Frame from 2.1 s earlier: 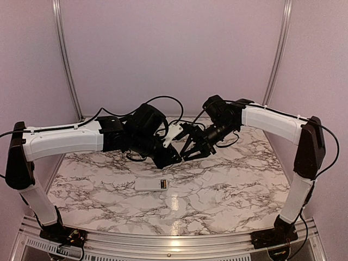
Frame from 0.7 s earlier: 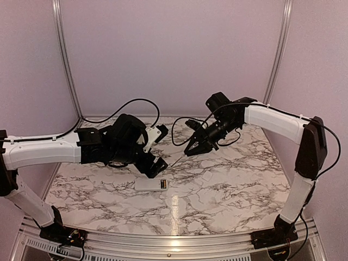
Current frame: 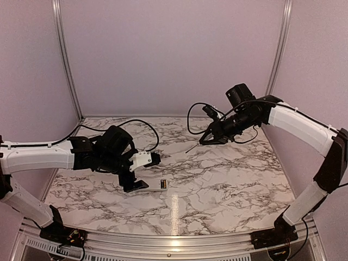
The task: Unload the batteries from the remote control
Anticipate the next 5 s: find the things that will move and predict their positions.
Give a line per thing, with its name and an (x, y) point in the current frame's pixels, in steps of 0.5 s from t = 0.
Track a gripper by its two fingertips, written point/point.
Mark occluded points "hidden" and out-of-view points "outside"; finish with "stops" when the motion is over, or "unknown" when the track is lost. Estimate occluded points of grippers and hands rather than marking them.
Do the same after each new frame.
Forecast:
white remote control: (151, 185) (151, 185) (151, 185) (151, 185) (151, 185) (152, 185) (158, 176) (163, 166) (166, 164) stops
thin screwdriver: (200, 143) (203, 132) (208, 125) (207, 128) (206, 131) (205, 135) (205, 137) (203, 142) (200, 145) (197, 150) (194, 152)
black and copper battery: (165, 184) (165, 184) (165, 184) (165, 184) (165, 184) (165, 184) (172, 174) (176, 162) (178, 158) stops
black and copper battery: (162, 184) (162, 184) (162, 184) (162, 184) (162, 184) (163, 184) (169, 175) (173, 163) (175, 159) stops
robot's left gripper: (143, 165)/(147, 187) (142, 171)/(142, 190) (148, 169)/(147, 187) (144, 175)/(143, 192) (143, 175)/(143, 190) (144, 180)/(144, 192) (150, 172)/(150, 184) (152, 160)/(154, 174) (154, 160)/(158, 174) (156, 162)/(161, 175) (156, 163)/(161, 176)
robot's right gripper: (200, 142)/(202, 143) (205, 131)/(206, 131) (212, 124)/(212, 123) (209, 128)/(210, 127) (207, 132)/(208, 131) (205, 135)/(206, 134) (206, 138)/(207, 137) (205, 142)/(206, 141) (201, 146)/(202, 145) (195, 152)/(196, 152) (194, 151)/(195, 151)

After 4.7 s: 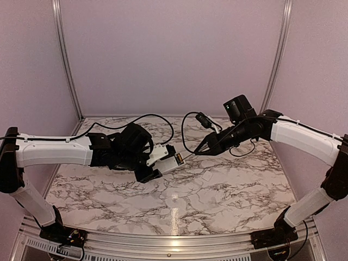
white remote control: (169, 165) (168, 165) (165, 168) (165, 168) (165, 169) (165, 168) (163, 170) (160, 174) (161, 169) (162, 176) (162, 182)
thin screwdriver: (195, 152) (194, 152) (187, 154) (187, 153) (188, 152) (187, 152) (183, 154) (181, 158) (187, 153) (193, 152) (202, 154)
black and copper battery: (181, 159) (179, 159) (176, 163) (177, 164) (177, 164) (176, 164) (174, 166) (172, 169) (172, 164) (173, 170) (171, 175)
black and copper battery: (178, 160) (177, 160) (174, 164) (174, 164) (174, 165) (173, 164) (172, 166) (169, 170) (169, 165) (170, 171) (169, 177)
robot's left gripper: (156, 163)/(161, 176) (155, 164)/(160, 176) (152, 166)/(157, 179) (153, 167)/(157, 180) (152, 168)/(157, 180) (152, 167)/(157, 180) (151, 170)/(156, 182) (148, 172)/(153, 184) (148, 166)/(154, 179) (149, 177)/(155, 188) (149, 183)/(156, 193)
robot's right gripper: (195, 153)/(196, 153) (193, 152)/(194, 152) (186, 155)/(187, 155) (187, 155)/(188, 154) (189, 153)/(190, 153) (187, 153)/(189, 153) (182, 157)/(183, 157) (181, 161)/(182, 160) (189, 153)/(190, 153) (195, 150)/(196, 150) (203, 154)/(205, 153)

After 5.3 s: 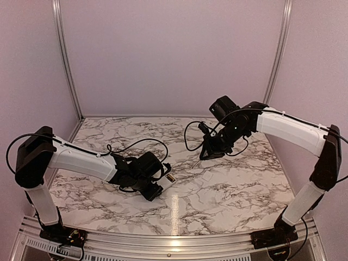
thin screwdriver: (202, 158) (197, 165) (193, 167) (188, 165) (186, 164) (184, 164) (182, 164) (180, 164) (182, 165) (183, 166) (182, 169)
robot's left gripper: (151, 185)/(160, 194) (155, 189)/(166, 196) (156, 189)/(168, 195) stops
robot's right gripper: (201, 158)/(203, 158) (197, 164)/(199, 164) (189, 166)/(191, 166) (186, 165)/(188, 166) (185, 164)/(187, 165) (185, 165)/(186, 165) (181, 164)/(183, 164) (180, 165)/(182, 166) (182, 166)/(184, 166) (184, 167)/(186, 168) (182, 169)/(184, 170)

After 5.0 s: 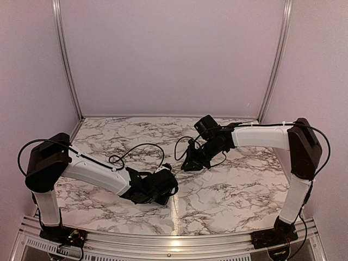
thin screwdriver: (182, 169) (181, 170) (188, 158) (194, 153) (195, 140) (196, 142) (197, 151) (197, 160) (196, 171) (192, 173) (191, 174)
black and copper battery: hidden hidden (170, 179) (170, 179) (170, 179) (170, 179) (173, 181) (176, 184) (178, 186) (178, 188) (179, 193)
black and copper battery: hidden hidden (169, 181) (169, 181) (169, 181) (169, 181) (171, 182) (174, 185) (176, 187) (176, 189) (177, 193)
robot's left gripper: (156, 188)/(168, 193) (156, 189)/(168, 195) (149, 188)/(168, 201) (139, 171)/(159, 182) (143, 187)/(160, 200) (154, 186)/(169, 199) (153, 190)/(162, 199) (154, 189)/(160, 201) (156, 183)/(158, 197) (156, 183)/(156, 197) (158, 186)/(158, 200)
robot's right gripper: (182, 169)/(184, 170) (181, 169)/(182, 170) (189, 159)/(191, 160) (194, 153)/(196, 153) (195, 140)/(196, 139) (197, 143)/(198, 141) (200, 146)/(201, 144) (202, 158)/(202, 156) (197, 171)/(197, 169) (192, 174)/(192, 172) (191, 177)/(191, 175)

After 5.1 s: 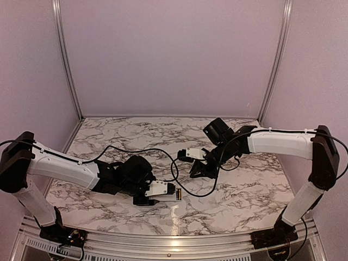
white remote control: (165, 195) (166, 195) (166, 195) (166, 195) (167, 195) (166, 195) (166, 195) (165, 195) (164, 193) (164, 189) (164, 185)
thin screwdriver: (191, 175) (189, 178) (190, 179) (190, 180) (190, 180) (190, 180) (189, 181) (188, 181) (188, 179) (188, 183) (189, 186)
black and copper battery: (180, 194) (181, 194) (181, 194) (181, 194) (182, 194) (181, 194) (180, 194) (180, 194) (179, 192) (179, 187) (179, 183)
black and copper battery: (177, 195) (178, 194) (179, 194) (179, 194) (179, 194) (179, 194) (178, 194) (177, 194) (177, 192) (176, 187) (176, 183)
robot's left gripper: (158, 187)/(158, 201) (159, 188)/(159, 202) (159, 188)/(159, 202) (159, 188)/(159, 202) (159, 188)/(160, 201) (159, 188)/(160, 202) (158, 188)/(159, 202) (157, 187)/(158, 201) (157, 184)/(157, 198) (157, 182)/(156, 196) (157, 175)/(157, 189)
robot's right gripper: (191, 177)/(191, 175) (189, 180)/(189, 178) (191, 181)/(191, 179) (191, 182)/(191, 180) (191, 182)/(191, 180) (190, 182)/(190, 180) (189, 183)/(189, 181) (188, 183)/(189, 181) (188, 181)/(188, 179) (188, 180)/(188, 178) (189, 186)/(189, 185)

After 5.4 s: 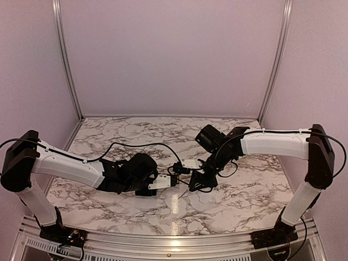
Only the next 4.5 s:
thin screwdriver: (190, 188) (189, 178) (189, 170) (188, 169) (188, 167) (189, 167) (190, 170) (191, 170) (191, 165) (195, 167)
black and copper battery: (178, 179) (179, 180) (179, 179) (179, 178) (180, 177) (180, 177) (182, 176) (199, 177) stops
robot's right gripper: (190, 190)/(190, 189) (193, 180)/(193, 178) (189, 171)/(189, 169) (189, 170)/(189, 168) (188, 167)/(188, 165) (188, 166)/(189, 165) (190, 171)/(191, 169) (191, 171)/(191, 170) (192, 166)/(192, 164) (195, 168)/(196, 167)

